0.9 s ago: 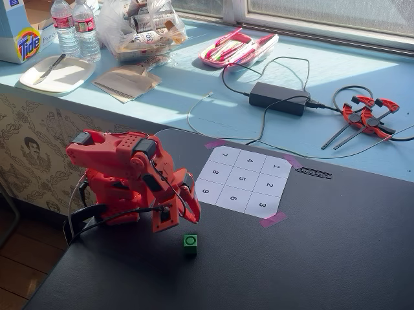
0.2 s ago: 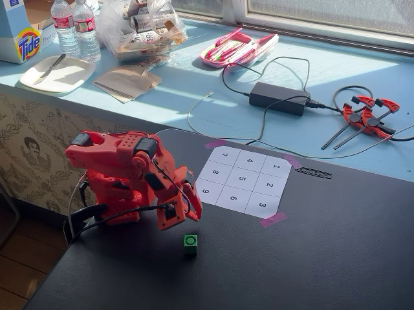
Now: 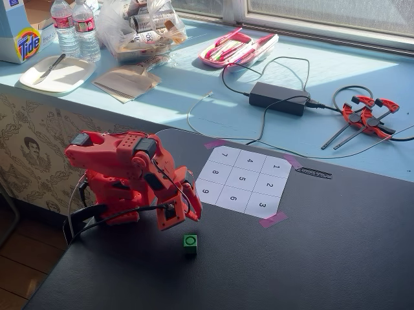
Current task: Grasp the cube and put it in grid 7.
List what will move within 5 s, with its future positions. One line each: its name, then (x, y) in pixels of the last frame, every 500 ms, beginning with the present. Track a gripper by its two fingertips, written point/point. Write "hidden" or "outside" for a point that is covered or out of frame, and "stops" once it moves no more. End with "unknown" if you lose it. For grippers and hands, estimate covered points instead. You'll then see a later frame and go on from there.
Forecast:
green cube: (190, 244) (190, 244) (190, 244) (190, 244) (190, 244) (190, 244) hidden hidden hidden (247, 135) (232, 145)
red robot gripper: (197, 221)/(200, 219) (197, 221)/(200, 219) (197, 221)/(200, 219) (197, 218)/(199, 217) (191, 229)/(200, 226) (185, 241)/(200, 236) (185, 248)/(204, 242) (198, 231)/(210, 225) (235, 173)/(238, 166) (251, 141)/(250, 133) (233, 150)/(232, 142)

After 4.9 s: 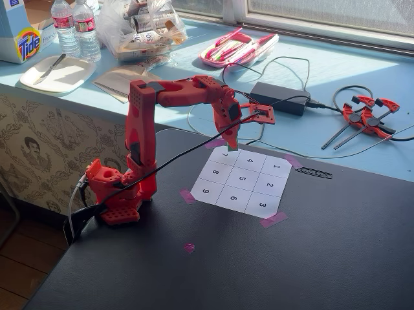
green cube: (233, 144) (227, 149) (225, 152) stops
red robot gripper: (234, 149)/(234, 141) (228, 154)/(228, 146) (226, 152)/(226, 144) (232, 142)/(234, 133) (231, 149)/(234, 143) (210, 187)/(213, 184) (210, 200)/(212, 198) (209, 214)/(212, 211) (209, 222)/(211, 220) (206, 225)/(209, 223) (195, 236)/(198, 234)

